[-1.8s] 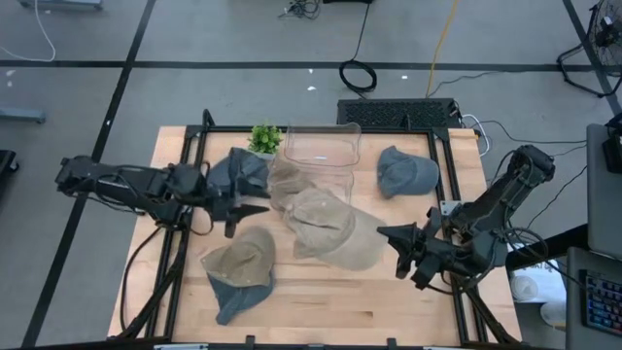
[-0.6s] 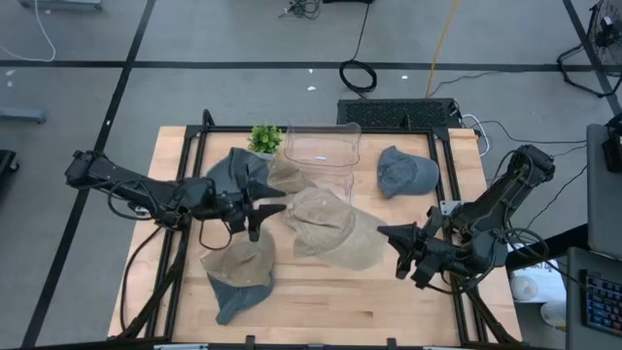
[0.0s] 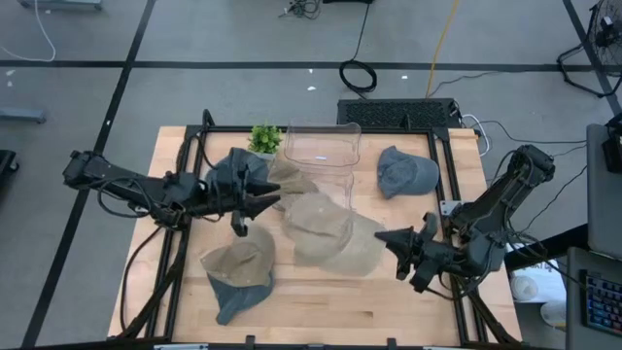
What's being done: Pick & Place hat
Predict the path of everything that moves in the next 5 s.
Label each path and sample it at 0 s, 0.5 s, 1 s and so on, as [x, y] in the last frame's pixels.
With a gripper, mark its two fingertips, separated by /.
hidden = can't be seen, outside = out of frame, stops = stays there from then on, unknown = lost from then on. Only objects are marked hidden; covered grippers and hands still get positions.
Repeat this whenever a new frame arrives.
tan baseball cap: [333, 234] [332, 242] [331, 250] [331, 254] [332, 255] [331, 250] [321, 224] [312, 198] [305, 177] [306, 180] [307, 183]
robot's left gripper: [281, 187]/[281, 197] [283, 204]/[284, 206] [288, 223]/[291, 224] [297, 241]/[298, 243] [297, 246]/[297, 249] [295, 249]/[295, 250] [302, 233]/[302, 234] [300, 197]/[299, 198] [302, 148]/[302, 149] [318, 156]/[318, 157] [312, 166]/[312, 167]
robot's right gripper: [375, 235]/[375, 235] [363, 249]/[363, 249] [366, 257]/[366, 257] [366, 258]/[366, 258] [367, 260]/[367, 260] [367, 260]/[367, 260] [369, 258]/[370, 257] [379, 230]/[382, 225] [390, 208]/[393, 204] stops

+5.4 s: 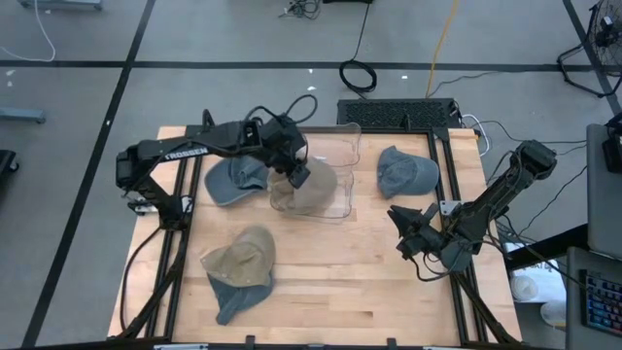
robot's left gripper: [306, 172]/[306, 173] [305, 183]/[306, 184] [295, 171]/[296, 171] [302, 178]/[303, 178] [298, 171]/[306, 178] [275, 171]/[279, 182] [252, 210]/[253, 222] [243, 249]/[242, 262] [214, 266]/[214, 279] [208, 281]/[205, 295] [218, 271]/[212, 292]

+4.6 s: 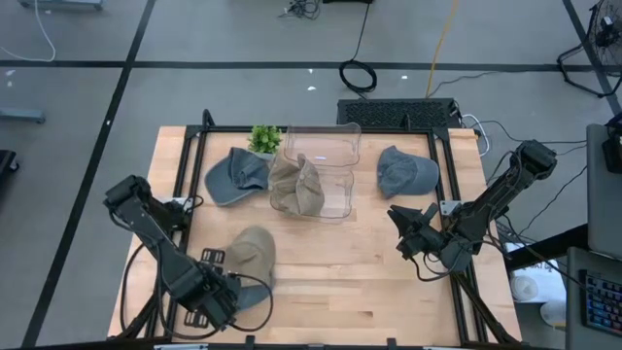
tan baseball cap: [242, 258] [242, 258] [242, 258] [242, 257] [243, 260] [256, 239] [269, 217] [287, 202] [315, 187] [328, 183] [330, 185]
robot's left gripper: [210, 280]/[207, 294] [220, 268]/[213, 290] [226, 264]/[221, 278] [226, 267]/[226, 268] [236, 241]/[236, 243] [252, 215]/[252, 216] [263, 193]/[263, 195] [285, 183]/[286, 185] [327, 157]/[328, 159] [339, 155]/[340, 157] [340, 162]/[341, 164]
robot's right gripper: [388, 210]/[391, 206] [388, 210]/[391, 206] [388, 210]/[391, 206] [388, 210]/[391, 206] [388, 210]/[391, 206] [387, 212]/[393, 204] [381, 222]/[391, 204] [362, 220]/[372, 203] [353, 217]/[362, 203] [356, 200]/[366, 188] [356, 199]/[360, 194]

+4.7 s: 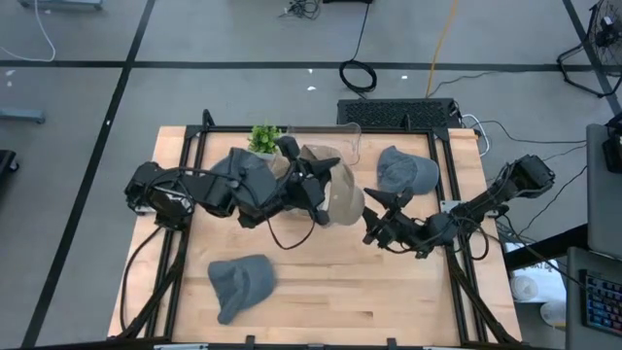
tan baseball cap: [328, 185] [331, 185] [334, 186] [335, 186] [333, 184] [324, 188] [328, 181] [322, 182] [313, 177] [317, 182] [318, 185]
robot's left gripper: [340, 159]/[341, 161] [339, 162]/[340, 164] [339, 162]/[339, 164] [345, 151]/[345, 153] [341, 155]/[341, 157] [344, 167]/[344, 168] [338, 149]/[337, 150] [327, 144]/[326, 145] [324, 155]/[323, 156] [333, 151]/[332, 152] [327, 162]/[326, 163]
robot's right gripper: [354, 201]/[363, 189] [358, 196]/[358, 196] [360, 194]/[360, 194] [367, 200]/[374, 193] [372, 204]/[381, 195] [374, 207]/[383, 198] [377, 209]/[386, 200] [377, 207]/[386, 198] [377, 200]/[387, 191] stops

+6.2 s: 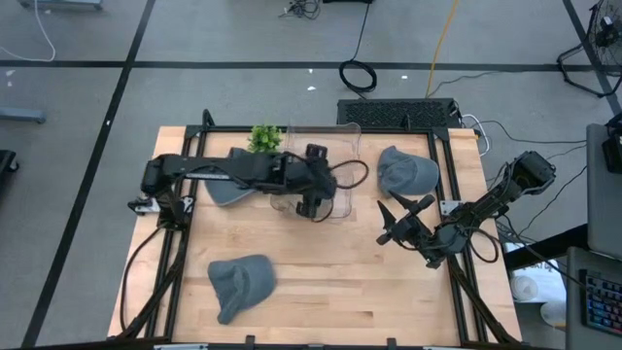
robot's left gripper: [332, 171]/[328, 190] [315, 164]/[317, 192] [312, 160]/[315, 186] [306, 165]/[314, 186] [302, 160]/[312, 179] [251, 137]/[257, 158] [201, 123]/[206, 146] [213, 143]/[217, 162] [233, 182]/[237, 197] [261, 216]/[258, 233] [271, 241]/[264, 257]
robot's right gripper: [378, 200]/[388, 191] [378, 201]/[388, 192] [377, 201]/[389, 191] [374, 204]/[392, 189] [384, 193]/[403, 178] [404, 142]/[429, 130] [409, 126]/[435, 117] stops

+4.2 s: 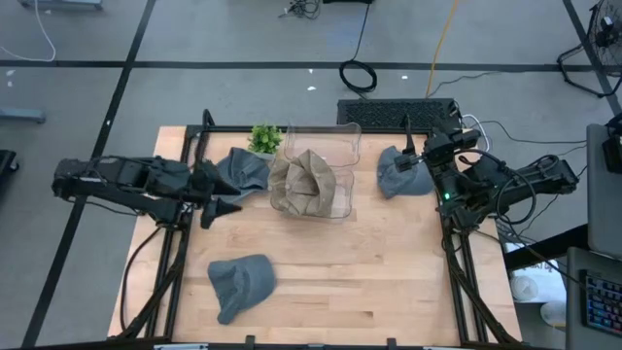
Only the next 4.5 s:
blue baseball cap: [240, 286] [240, 286] [240, 286] [240, 286] [240, 287] [248, 279] [258, 270] [262, 257] [270, 198] [268, 158]
robot's left gripper: [243, 195]/[244, 210] [266, 231]/[261, 247] [266, 239]/[258, 255] [245, 257]/[230, 270] [249, 265]/[235, 276] [242, 271]/[241, 272] [255, 253]/[255, 254] [258, 238]/[258, 238] [264, 186]/[264, 186] [269, 147]/[269, 147]
robot's right gripper: [408, 126]/[434, 117] [408, 126]/[434, 117] [408, 126]/[434, 117] [407, 127]/[433, 117] [407, 127]/[433, 117] [407, 128]/[432, 117] [406, 128]/[432, 117] [400, 129]/[426, 117] [368, 142]/[389, 125] [353, 164]/[364, 144]

